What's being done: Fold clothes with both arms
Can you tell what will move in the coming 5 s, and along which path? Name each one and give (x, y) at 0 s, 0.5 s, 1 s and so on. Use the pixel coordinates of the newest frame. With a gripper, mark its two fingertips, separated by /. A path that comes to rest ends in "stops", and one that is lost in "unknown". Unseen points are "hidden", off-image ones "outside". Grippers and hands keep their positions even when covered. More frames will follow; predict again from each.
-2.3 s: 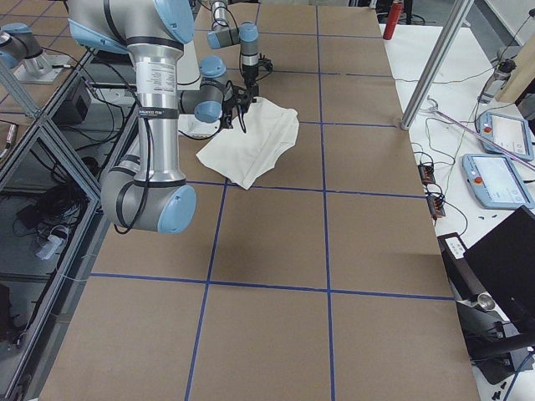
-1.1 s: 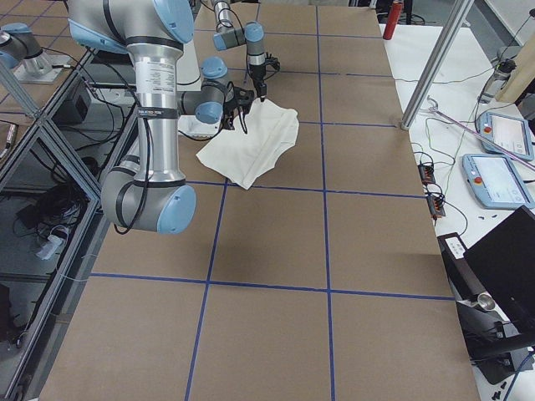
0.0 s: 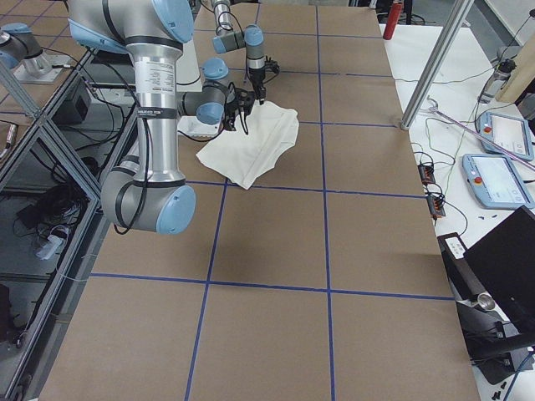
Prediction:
cream white garment: (252, 142) (253, 140) (255, 139) (277, 128) (290, 123) (302, 119) stops
robot's left gripper: (258, 101)/(261, 105) (260, 103)/(260, 103) (272, 98)/(272, 98) (307, 94)/(307, 94) (335, 94)/(335, 94) (348, 98)/(348, 98) (349, 91)/(352, 95) (332, 71)/(337, 78) (315, 56)/(319, 61) (312, 55)/(316, 60) (311, 56)/(315, 62)
robot's right gripper: (241, 112)/(234, 130) (242, 113)/(235, 131) (243, 112)/(237, 131) (249, 114)/(242, 132) (255, 118)/(248, 136) (257, 122)/(250, 140) (262, 123)/(255, 140) (267, 120)/(263, 136) (270, 121)/(271, 134) (271, 124)/(272, 134) (268, 129)/(270, 139)

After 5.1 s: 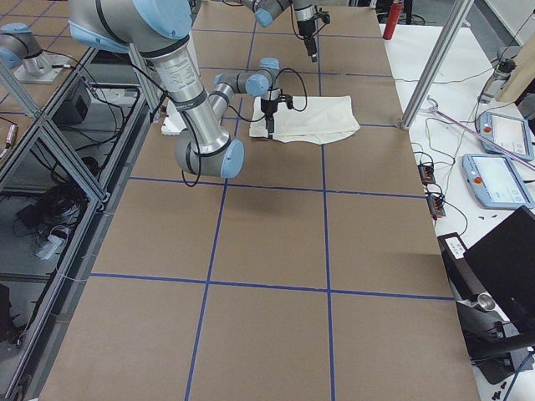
robot's left gripper: (311, 57)/(314, 63) (309, 59)/(313, 65) (308, 60)/(311, 66) (306, 62)/(310, 68) stops
robot's right gripper: (268, 130)/(270, 139) (269, 131)/(271, 140) (270, 133)/(272, 142) (273, 135)/(276, 144) (276, 139)/(280, 148) (279, 143)/(283, 152) (294, 132)/(298, 141) (312, 129)/(317, 138) (316, 130)/(321, 140) (325, 141)/(331, 150) (332, 143)/(339, 154)

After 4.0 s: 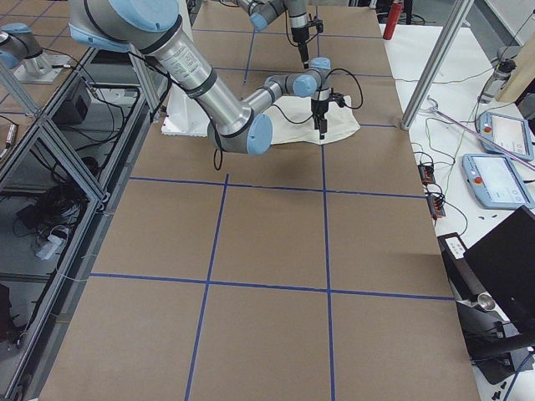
robot's left gripper: (304, 63)/(306, 69) (303, 63)/(306, 70) (303, 63)/(306, 69) (291, 70)/(296, 75) (266, 86)/(274, 91) (257, 90)/(265, 97) (255, 93)/(263, 100) (256, 95)/(263, 101) (259, 98)/(261, 101) (260, 99)/(260, 99) (258, 95)/(258, 95)
robot's right gripper: (316, 130)/(321, 139) (325, 140)/(331, 149) (332, 144)/(339, 154) (322, 120)/(327, 134) (301, 104)/(302, 120) (294, 103)/(294, 119) (294, 104)/(294, 120) (294, 104)/(294, 120) (295, 104)/(295, 120) (295, 104)/(295, 120) (292, 106)/(291, 122)

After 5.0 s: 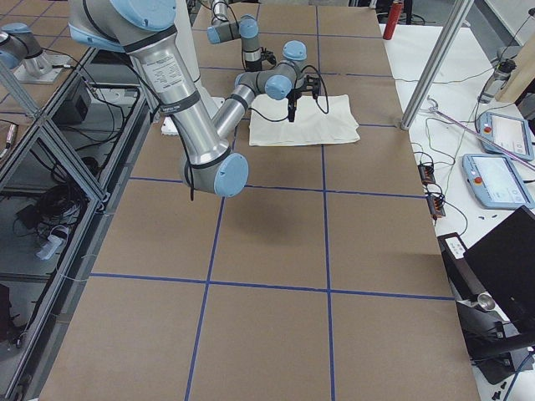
cream white garment: (303, 120) (302, 120) (300, 120) (299, 119) (299, 119) (299, 119) (299, 119) (298, 118) (296, 118) (293, 118) (289, 118)
robot's left gripper: (258, 95)/(258, 95) (255, 93)/(255, 94) (254, 94)/(254, 94) (253, 95)/(253, 95) (253, 95)/(253, 95) (253, 95)/(253, 95) (253, 95)/(253, 95) (253, 95)/(253, 95) (244, 90)/(244, 90) (229, 76)/(229, 77) (247, 72)/(247, 72)
robot's right gripper: (293, 106)/(291, 122) (278, 116)/(271, 130) (264, 126)/(254, 138) (256, 130)/(245, 142) (256, 129)/(246, 140) (258, 132)/(250, 140) (257, 134)/(253, 138) (256, 132)/(255, 132) (246, 122)/(245, 123) (229, 109)/(228, 110) (257, 106)/(257, 107)

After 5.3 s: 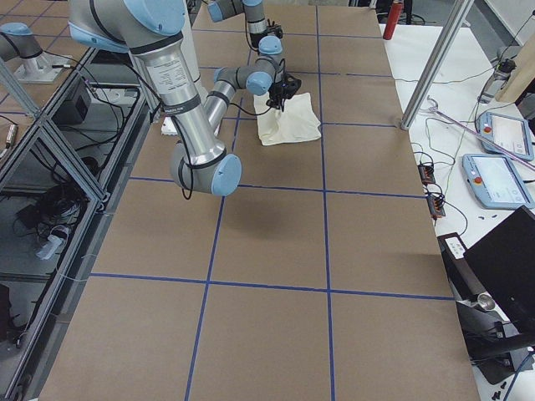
cream white garment: (287, 119) (293, 120) (298, 122) (300, 122) (301, 121) (301, 120) (301, 119) (301, 119) (299, 119) (296, 119) (293, 118)
robot's left gripper: (266, 74)/(266, 74) (292, 82)/(292, 82) (303, 87)/(303, 87) (311, 80)/(314, 84) (312, 68)/(315, 75) (297, 78)/(301, 79) (294, 90)/(298, 88) (285, 97)/(288, 95) (278, 100)/(281, 98) (263, 106)/(265, 105) (256, 97)/(257, 96)
robot's right gripper: (279, 109)/(279, 110) (303, 118)/(302, 119) (315, 123)/(314, 124) (330, 111)/(323, 121) (325, 103)/(316, 117) (324, 103)/(318, 118) (331, 106)/(327, 122) (334, 108)/(330, 124) stops

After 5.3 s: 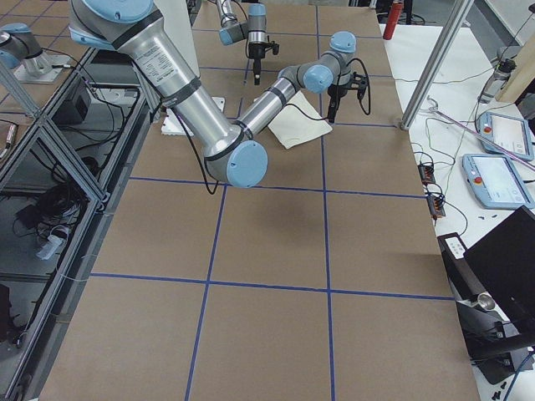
robot's left gripper: (257, 86)/(258, 85) (287, 55)/(286, 58) (317, 4)/(312, 14) outside outside outside stops
robot's right gripper: (336, 106)/(331, 122) (337, 119)/(334, 137) (331, 168)/(334, 189) (300, 224)/(306, 251) (283, 240)/(286, 269) (275, 244)/(276, 274) (273, 255)/(272, 286) (274, 255)/(272, 286) (275, 255)/(274, 285) (284, 252)/(283, 282) (287, 253)/(285, 283)

